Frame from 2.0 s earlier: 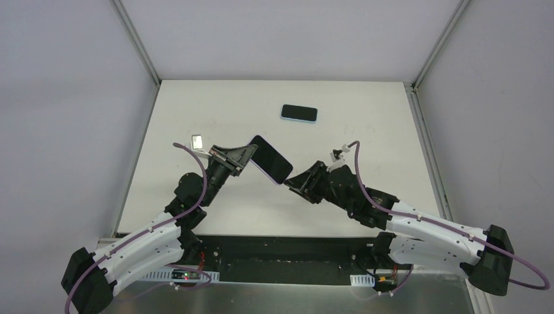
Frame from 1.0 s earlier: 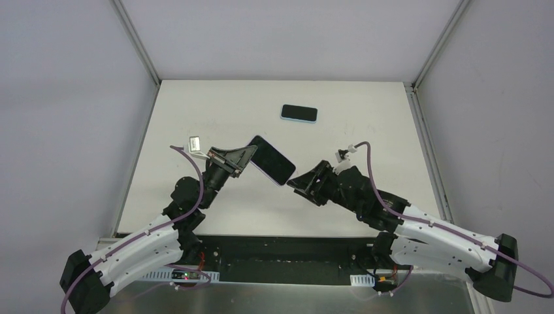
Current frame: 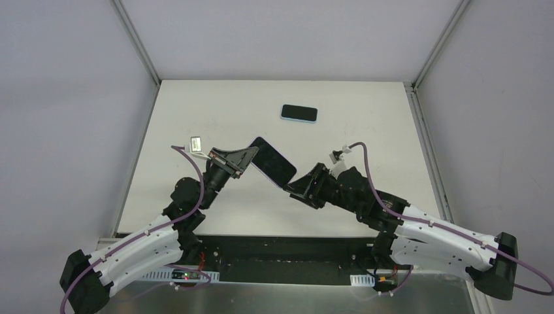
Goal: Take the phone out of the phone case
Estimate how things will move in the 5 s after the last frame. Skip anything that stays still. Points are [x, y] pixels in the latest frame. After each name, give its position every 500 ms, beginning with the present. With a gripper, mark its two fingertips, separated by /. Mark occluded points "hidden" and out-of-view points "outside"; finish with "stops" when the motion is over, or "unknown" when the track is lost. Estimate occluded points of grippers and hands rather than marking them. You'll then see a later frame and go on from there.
robot's right gripper: [284, 187]/[290, 193] [285, 187]/[291, 193] [285, 187]/[288, 191] [283, 186]/[286, 190] [281, 184]/[284, 188] [281, 183]/[286, 189] [305, 183]/[311, 188] stops

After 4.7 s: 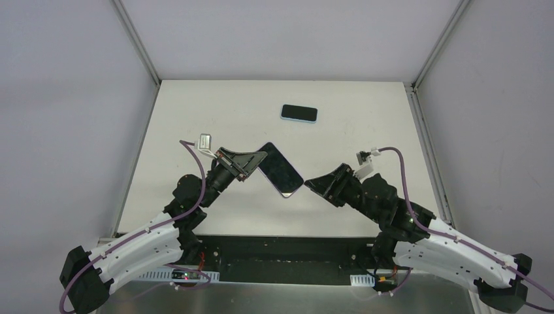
robot's right gripper: [306, 181]/[312, 186] [307, 182]/[313, 186] [307, 181]/[314, 187] [306, 182]/[312, 187] [304, 182]/[310, 187] [304, 182]/[310, 187] [303, 181]/[309, 186] [304, 181]/[311, 186] [313, 182]/[320, 188] [300, 177]/[304, 183] [296, 179]/[301, 185]

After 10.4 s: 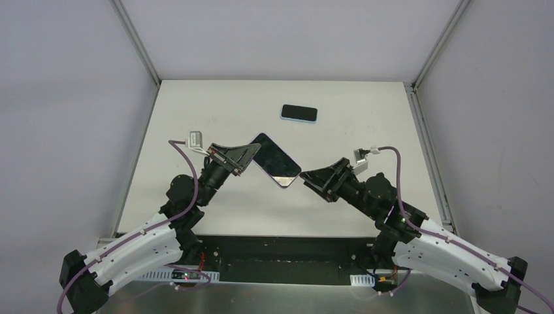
black-screened phone: [276, 160] [276, 160] [278, 159] [281, 158] [283, 158] [284, 159] [299, 163] [307, 172] [308, 179] [311, 182] [314, 182]
lavender phone case: [276, 160] [276, 160] [278, 159] [281, 158] [283, 158] [284, 160] [299, 164] [308, 173] hidden hidden hidden
robot's left gripper: [259, 144]/[259, 143] [260, 144]/[260, 143] [263, 144]/[263, 143] [267, 141]/[267, 140] [268, 141]/[268, 140] [265, 149]/[266, 144] [243, 148]/[258, 143] [267, 163]/[291, 177] [293, 170]/[310, 192] [302, 171]/[315, 190] [312, 178]/[316, 186]
robot's right gripper: [301, 173]/[305, 180] [299, 172]/[304, 179] [295, 170]/[299, 177] [290, 169]/[291, 173] [285, 167]/[285, 168] [287, 168]/[287, 169] [306, 168]/[306, 169] [313, 181]/[314, 182] stops

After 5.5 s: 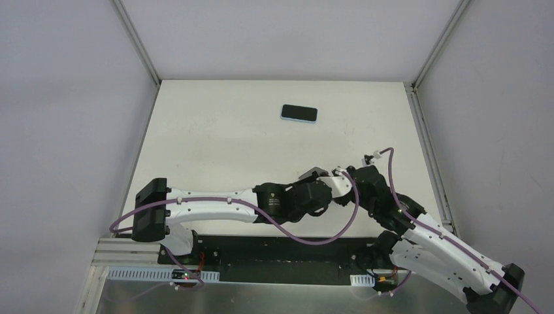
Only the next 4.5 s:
black-screened phone: [315, 183] [308, 182] [297, 181] [274, 176] [266, 173] [264, 173] [264, 173] [270, 174] [289, 176] [302, 180]
lavender phone case: [319, 182] [319, 177] [320, 173] [343, 167] [350, 154] [347, 148] stops
robot's left gripper: [314, 178]/[314, 179] [309, 175]/[309, 175] [307, 176]/[307, 177] [272, 175]/[273, 176] [264, 175]/[264, 176] [261, 177]/[262, 178] [260, 177]/[261, 178] [264, 179]/[265, 180] [290, 185]/[290, 185] [298, 186]/[298, 187]
robot's right gripper: [317, 183]/[318, 185] [320, 181]/[321, 182] [325, 177]/[326, 179] [350, 175]/[351, 176] [353, 157]/[353, 159] [347, 148]/[347, 149] [348, 142]/[350, 163] [346, 149]/[350, 172] [307, 165]/[313, 186] [300, 173]/[302, 179]

